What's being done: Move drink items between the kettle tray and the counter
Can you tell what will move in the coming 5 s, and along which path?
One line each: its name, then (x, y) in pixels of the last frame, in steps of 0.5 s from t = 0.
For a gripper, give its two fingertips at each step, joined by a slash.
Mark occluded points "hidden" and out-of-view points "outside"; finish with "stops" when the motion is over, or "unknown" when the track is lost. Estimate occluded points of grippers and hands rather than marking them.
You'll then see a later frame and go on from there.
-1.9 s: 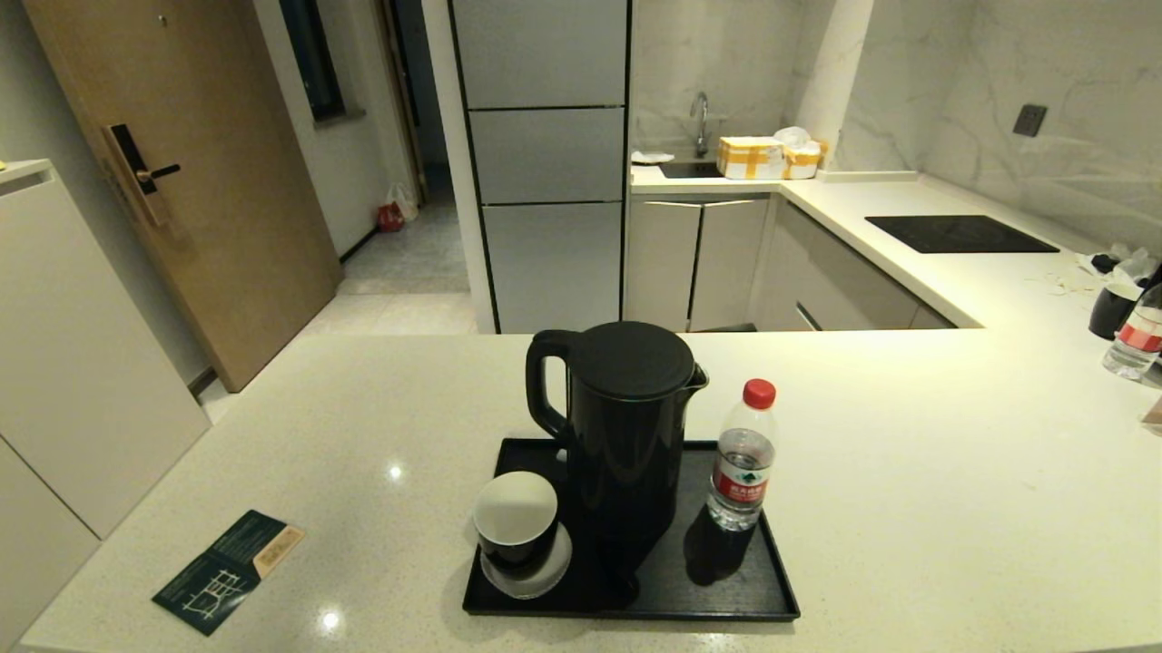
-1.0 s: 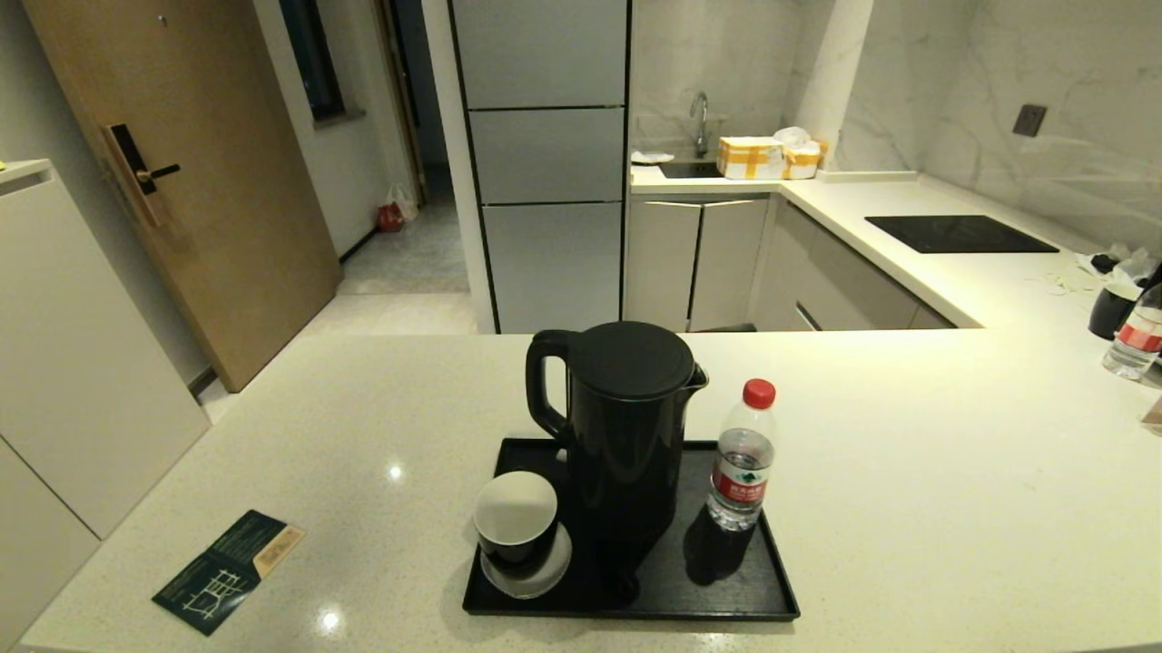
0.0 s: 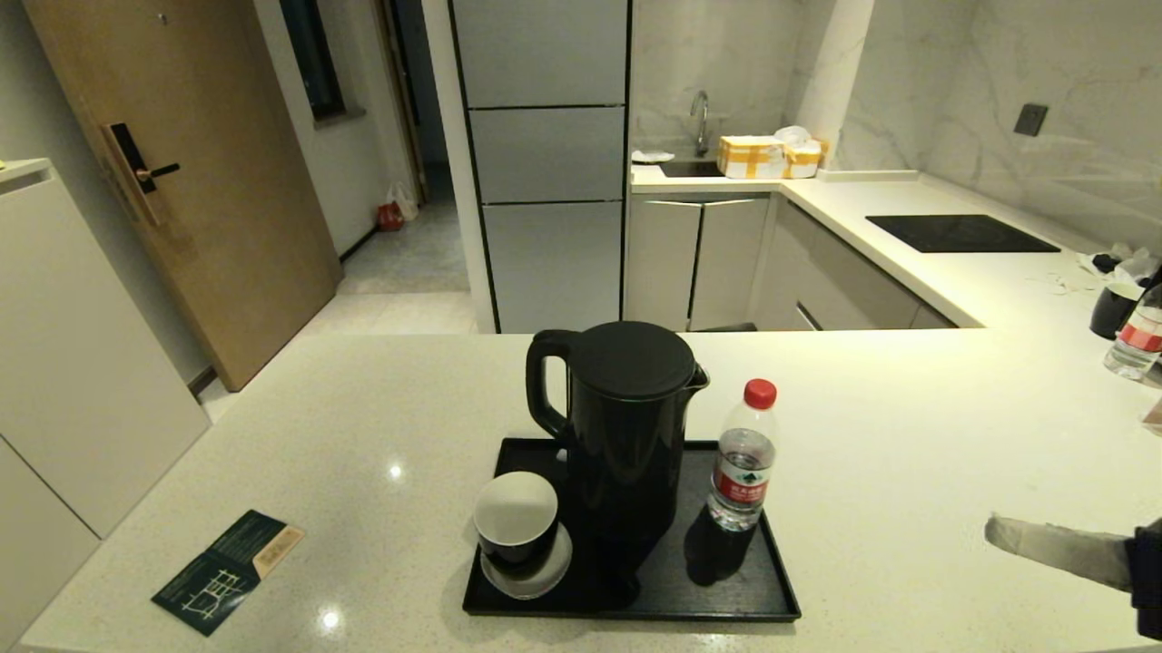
clear water bottle with red cap: (743, 463) (743, 463) (743, 463) (743, 463) (743, 463) (745, 458) (753, 448) (755, 446) (802, 414) (913, 388) (909, 428)
robot's right gripper: (978, 525)/(979, 524) (856, 506)/(858, 505) (802, 503)/(826, 496) (768, 493)/(814, 477) (738, 501)/(792, 479) (716, 470)/(776, 451) (716, 450)/(775, 436) (729, 446)/(760, 439) (762, 410)/(796, 404) (873, 392)/(915, 392) (871, 432)/(911, 434)

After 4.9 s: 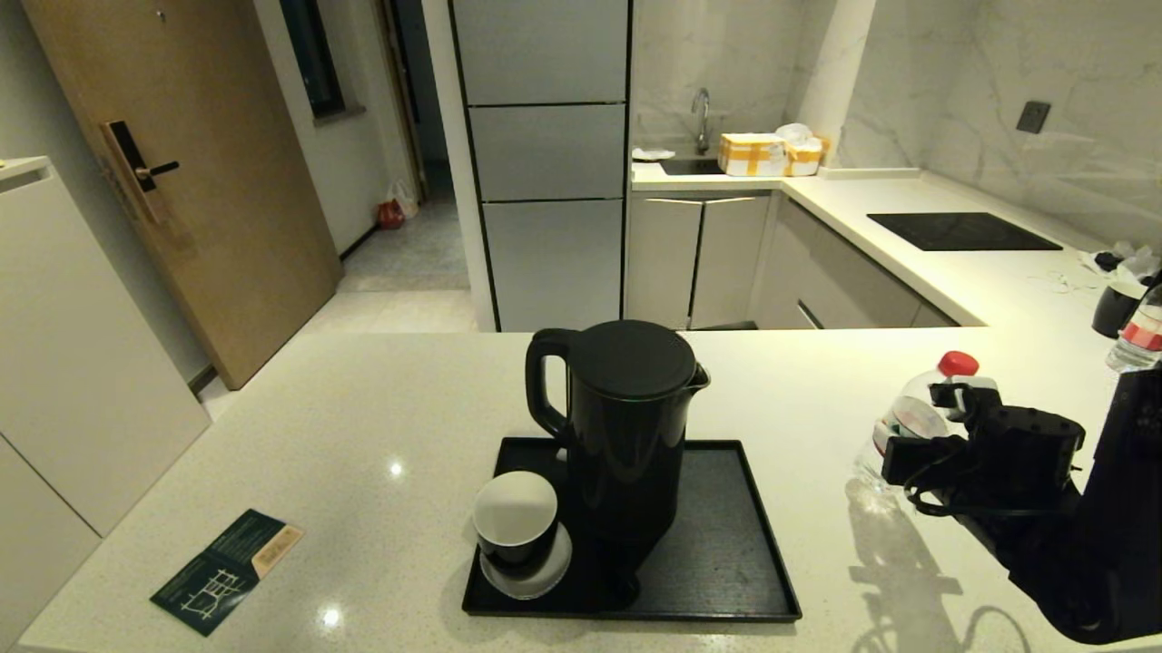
clear water bottle with red cap: (911, 426) (894, 442) stops
robot's right gripper: (874, 425)/(914, 427) (850, 447)/(911, 449) (846, 441)/(920, 441) (882, 434)/(970, 433) (969, 445)/(1000, 444) outside outside outside outside stops

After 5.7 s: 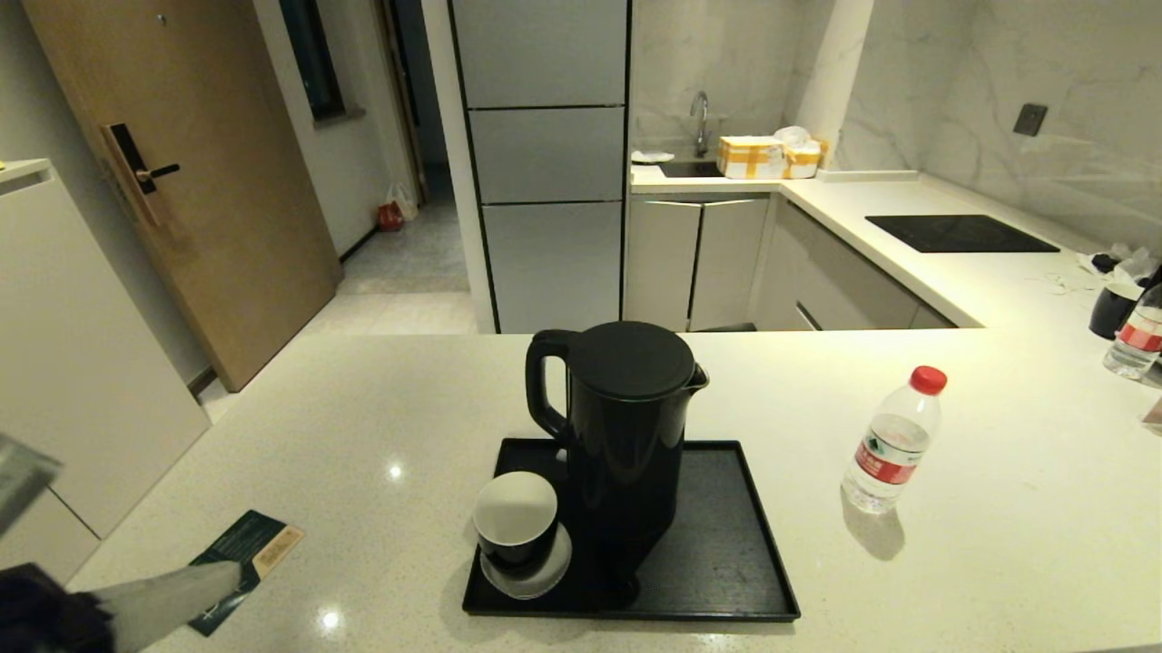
robot's left gripper: (232, 568)/(235, 570) (383, 551)/(386, 552) (426, 554)/(428, 556) (442, 567)/(471, 601) (459, 539)/(499, 592) (474, 511)/(517, 568) (496, 514)/(538, 580) (507, 508)/(547, 578) (512, 487)/(553, 552) stops

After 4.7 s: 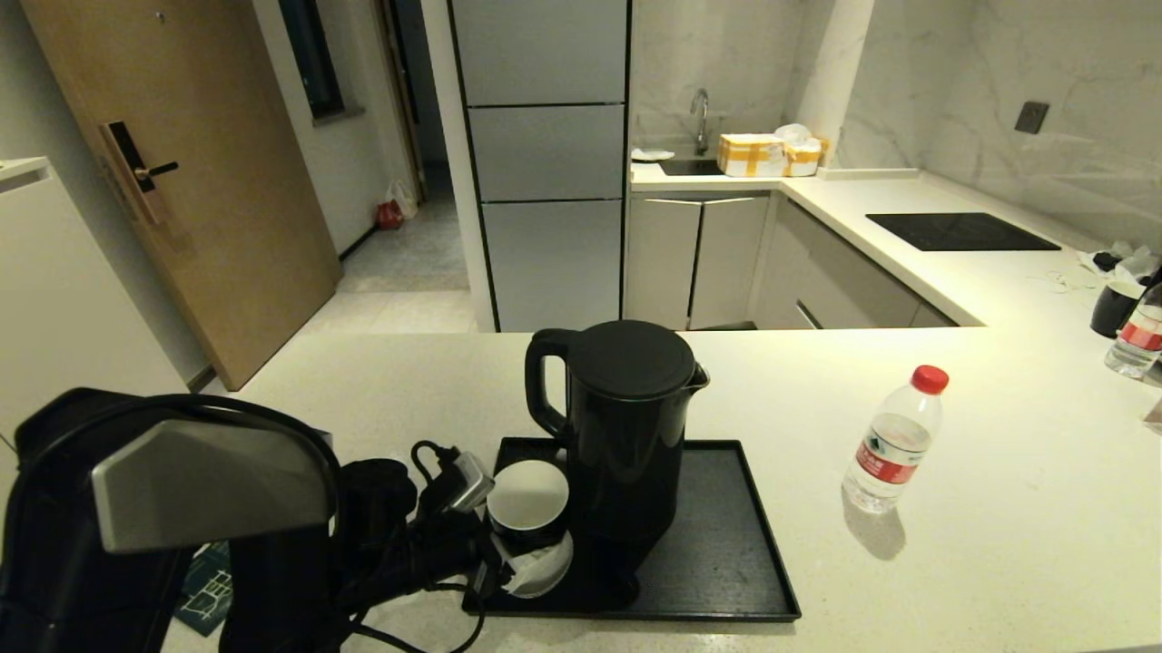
black cup with white interior: (528, 511) (530, 510) (526, 509) (515, 501) (483, 482) (451, 472) (446, 477) (438, 480) stops
robot's left gripper: (514, 484)/(556, 549) (518, 485)/(557, 546) (519, 495)/(554, 551) (510, 481)/(547, 535) (468, 457)/(509, 504) (440, 455)/(482, 495) (437, 460)/(480, 498) (426, 464)/(470, 499) (424, 474)/(467, 509) (421, 478)/(470, 517) (418, 478)/(469, 519)

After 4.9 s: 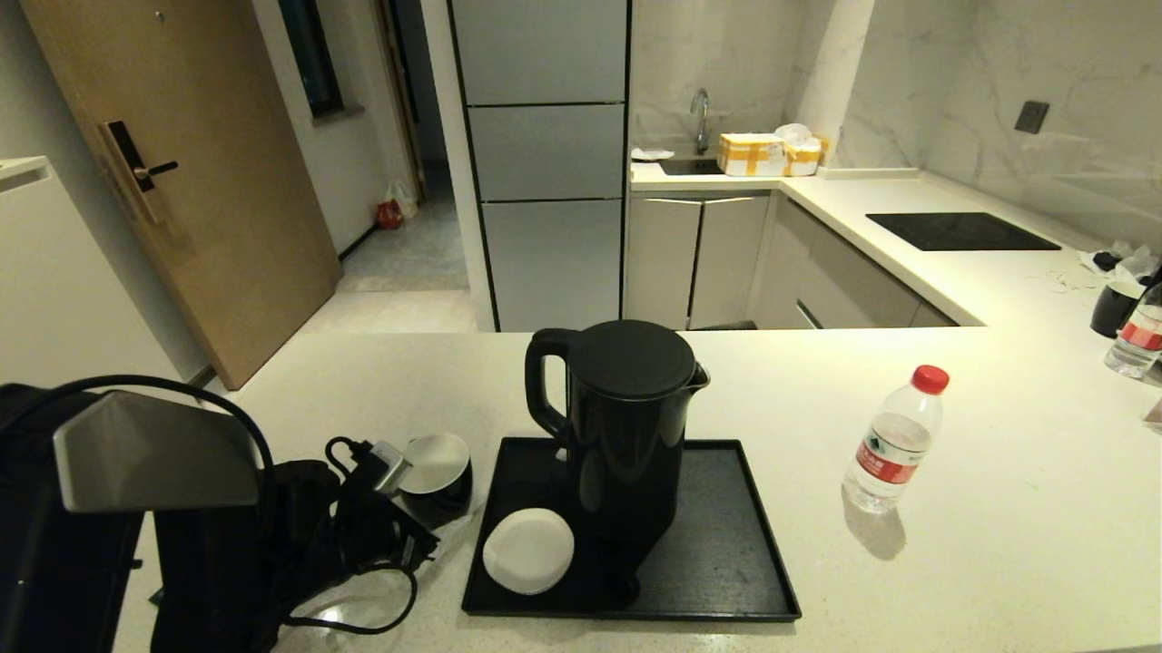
robot's left gripper: (420, 477)/(471, 517) (400, 484)/(453, 525) (377, 489)/(434, 531) (383, 481)/(429, 517) (423, 471)/(426, 473) (483, 428)/(486, 430) (496, 382)/(530, 406) (514, 367)/(563, 401) (520, 355)/(574, 390) (524, 347)/(580, 383) (528, 347)/(580, 381)

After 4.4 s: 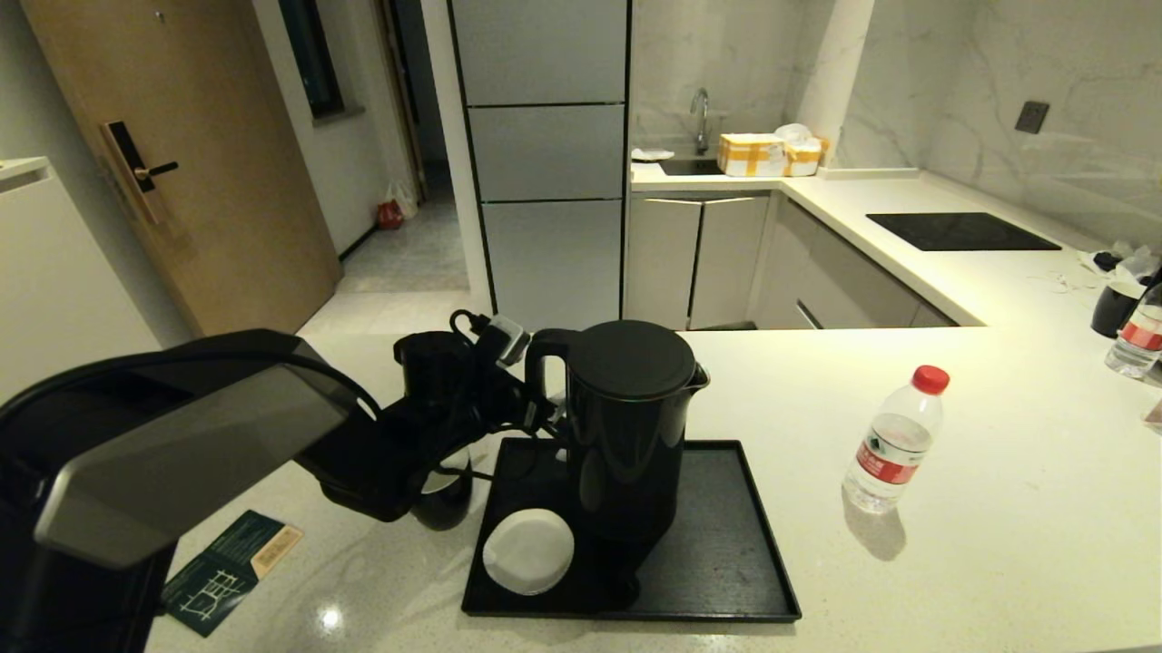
black electric kettle: (619, 423) (619, 423) (619, 421) (618, 412) (618, 397) (580, 353) (482, 295) (385, 260) (315, 283) (282, 324) (264, 370)
robot's left gripper: (523, 349)/(578, 386) (527, 346)/(582, 382) (540, 353)/(565, 369) (546, 341)/(560, 349) (555, 320)/(570, 326) (516, 286)/(532, 291) (406, 239)/(424, 241) (292, 217)/(311, 215) (219, 243)/(239, 240) (178, 295)/(199, 293) (183, 348)/(204, 345)

